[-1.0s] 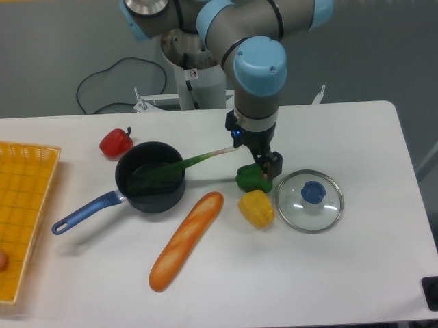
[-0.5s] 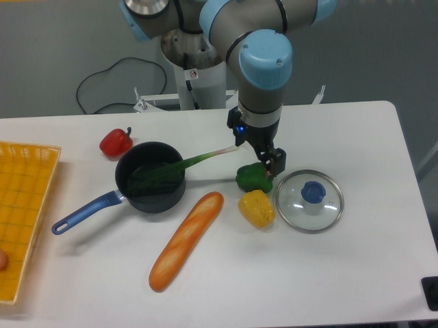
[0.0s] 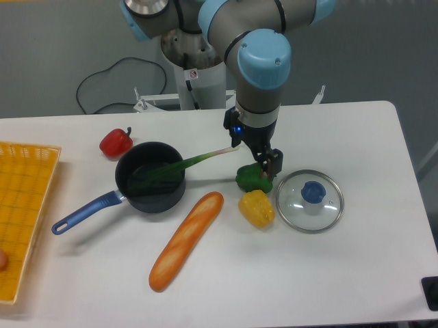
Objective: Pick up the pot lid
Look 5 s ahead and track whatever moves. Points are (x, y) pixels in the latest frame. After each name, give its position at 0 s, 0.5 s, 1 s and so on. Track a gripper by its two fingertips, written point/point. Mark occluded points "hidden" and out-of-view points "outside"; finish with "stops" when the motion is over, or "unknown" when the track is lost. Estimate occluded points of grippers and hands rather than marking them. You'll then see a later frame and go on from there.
gripper: (264, 174)/(239, 146) (258, 175)/(233, 147) (253, 176)/(228, 147) (254, 176)/(227, 149) (278, 173)/(249, 148) (280, 173)/(252, 147) (283, 173)/(255, 147) (304, 185)/(280, 158) (326, 194)/(309, 163) (329, 202)/(314, 172) (343, 190)/(316, 166)

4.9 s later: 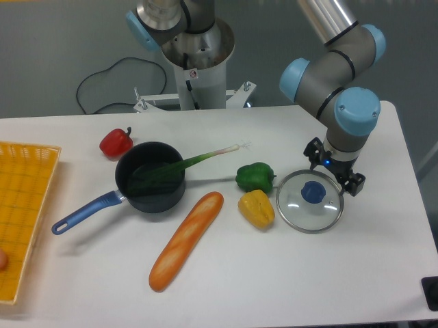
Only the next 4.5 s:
gripper: (343, 191)/(317, 166) (344, 189)/(311, 175) (336, 199)/(303, 184) (335, 200)/(302, 186) (333, 200)/(300, 185) (332, 199)/(300, 185) (327, 198)/(305, 188) (324, 198)/(309, 191) (331, 195)/(316, 188) (326, 192)/(312, 181)

